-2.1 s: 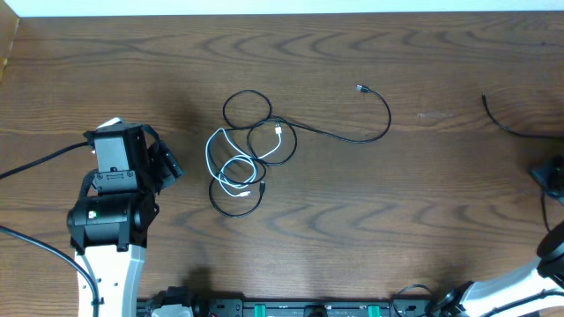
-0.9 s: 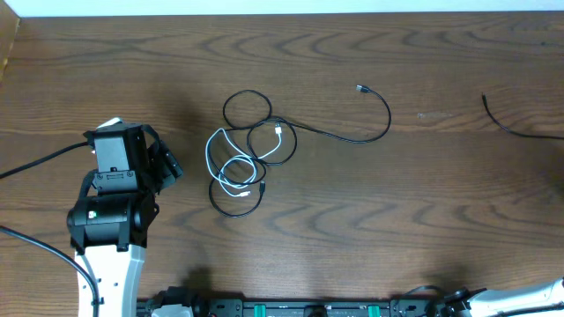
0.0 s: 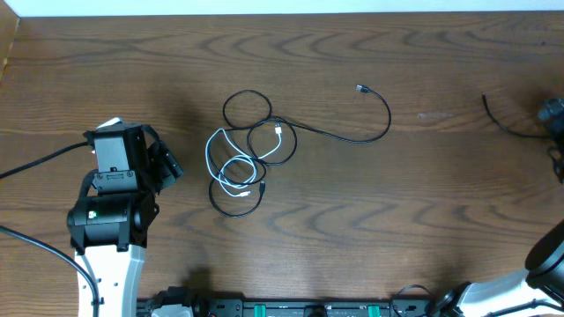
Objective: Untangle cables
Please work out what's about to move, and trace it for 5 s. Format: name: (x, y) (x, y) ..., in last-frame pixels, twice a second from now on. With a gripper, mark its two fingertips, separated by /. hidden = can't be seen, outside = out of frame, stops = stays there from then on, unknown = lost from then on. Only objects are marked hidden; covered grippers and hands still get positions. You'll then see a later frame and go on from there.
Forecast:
black cable with slim plug: (522, 128) (522, 128) (522, 132) (525, 165) (539, 226) (535, 223) stops
robot's right gripper: (554, 97)/outside (520, 94)/(530, 123) (526, 102)/(531, 130) (539, 128)/(547, 161) (557, 178)/outside outside (545, 109)/outside (414, 85)/(456, 75) (316, 135)/(342, 108) (274, 180)/(286, 144) (257, 191)/(264, 154)

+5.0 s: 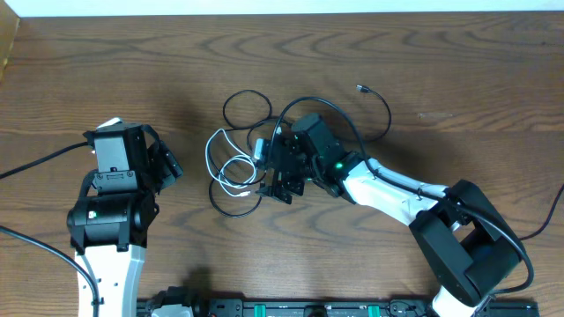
white cable: (236, 164) (236, 164) (231, 159) (232, 141) (251, 107) (286, 109) (282, 116) (278, 124) (275, 129) stops
long black USB cable: (278, 144) (278, 144) (277, 141) (278, 132) (289, 118) (318, 115) (320, 129) (323, 142) (326, 149) (331, 145) (333, 144)
robot's left gripper: (120, 174)/(160, 154) (120, 174)/(160, 153) (120, 174)/(160, 154) (120, 174)/(160, 154) (120, 174)/(160, 154) (120, 174)/(160, 154) (120, 174)/(160, 154) (120, 174)/(160, 154) (121, 172)/(166, 148) (197, 136)/(234, 137) (255, 116)/(287, 131)
robot's right gripper: (257, 191)/(264, 154) (245, 188)/(252, 149) (243, 174)/(250, 152) (249, 142)/(249, 142) (278, 73)/(278, 73) (340, 15)/(341, 15) (344, 52)/(344, 52) (355, 95)/(355, 95) (352, 99)/(352, 99) (368, 94)/(368, 94) (366, 97)/(366, 97)

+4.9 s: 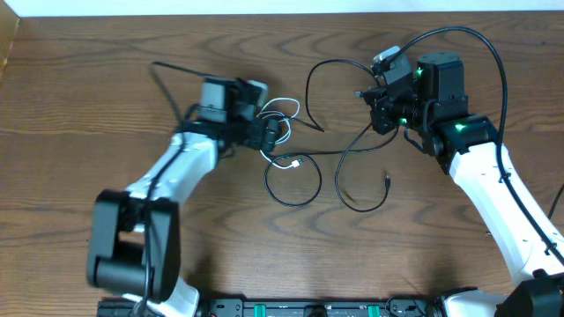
white cable: (277, 129) (269, 130) (243, 132) (204, 130) (166, 124) (141, 115) (144, 106) (138, 116) (126, 133) (44, 168) (79, 151)
long black USB cable: (333, 144) (332, 145) (328, 145) (311, 146) (288, 148) (283, 148) (309, 148) (331, 147) (343, 150) stops
robot's left gripper: (247, 117)/(280, 130) (223, 109)/(260, 119) (154, 116)/(191, 117) (107, 83)/(145, 71) (86, 73)/(94, 69) (47, 70)/(49, 68) (21, 69)/(23, 67) outside outside outside (21, 120)/(23, 119)
robot's right gripper: (366, 95)/(366, 95) (365, 101)/(365, 101) (365, 101)/(365, 101) (365, 101)/(365, 101) (363, 106)/(363, 106) (370, 110)/(370, 110) (449, 124)/(449, 124) (489, 134)/(489, 134) (499, 139)/(499, 139) (497, 138)/(497, 138) (492, 136)/(492, 136)

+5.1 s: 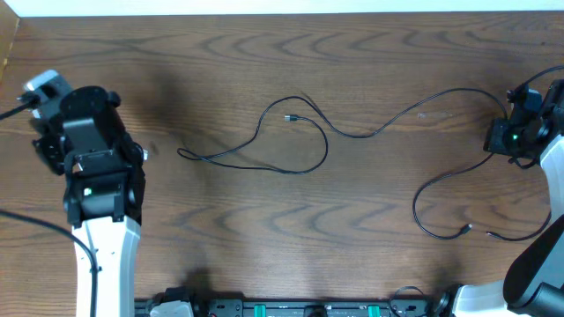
white cable: (93, 145) (128, 145) (148, 150) stops
long black USB cable: (342, 149) (342, 149) (335, 144) (307, 142) (278, 141) (259, 142) (249, 143) (257, 137) (274, 128) (355, 122) (409, 117)
robot's left gripper: (37, 120)/(39, 119) (112, 123)/(114, 123) (122, 143)/(153, 131) (124, 147)/(158, 133) (132, 149)/(166, 136) (134, 150)/(168, 137) (134, 152)/(168, 139) (135, 155)/(169, 142) (137, 156)/(171, 143) (181, 149)/(215, 142) (222, 146)/(256, 146)
robot's right gripper: (491, 136)/(491, 136) (490, 135)/(490, 135) (469, 126)/(469, 126) (423, 122)/(423, 122) (337, 127)/(337, 127) (273, 161)/(278, 149) (238, 182)/(244, 153) (236, 173)/(237, 169) (272, 144)/(272, 143) (387, 89)/(387, 89) (478, 86)/(478, 86)

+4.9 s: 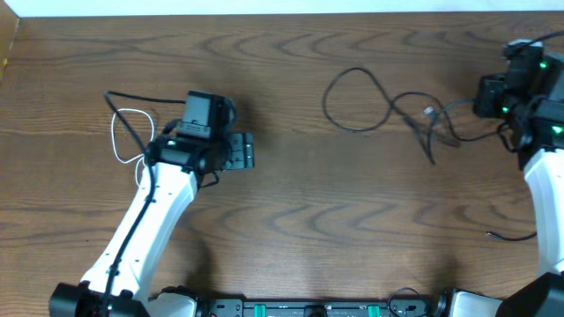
long black USB cable: (409, 114) (407, 125) (403, 129) (399, 133) (428, 122) (464, 106) (493, 123) (515, 147) (520, 155) (519, 157) (513, 159)
robot's left gripper: (218, 149)/(251, 148) (233, 152)/(265, 154) stops
robot's right gripper: (483, 81)/(484, 81) (426, 106)/(442, 103) (397, 133)/(419, 129) (399, 138)/(399, 138) (405, 126)/(406, 126) (531, 37)/(531, 37) outside outside outside (559, 118)/outside (550, 135)/outside

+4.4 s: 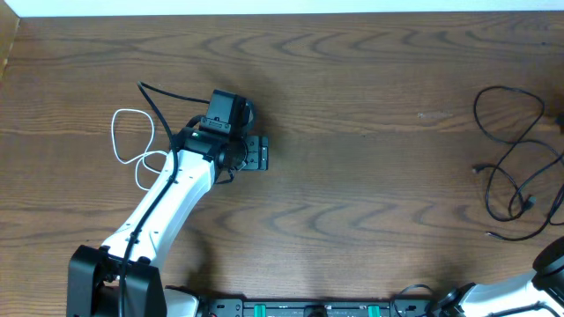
long black USB cable: (520, 157) (514, 159) (509, 160) (502, 162) (502, 162) (502, 162) (502, 162) (509, 164) (524, 179) (544, 202) (544, 202)
black cable with slim plug: (534, 223) (534, 223) (534, 223) (534, 223) (534, 223) (534, 223) (534, 223) (534, 223) (533, 232) (531, 247) (531, 248)
robot's right gripper: outside (555, 134)/outside (527, 124)/(538, 159) (530, 90)/(520, 120) (447, 113)/(477, 125) (428, 131)/(467, 132) (429, 154)/(469, 155) (443, 152)/(484, 154) (496, 146)/(538, 159) (551, 161)/outside (518, 133)/(549, 151)

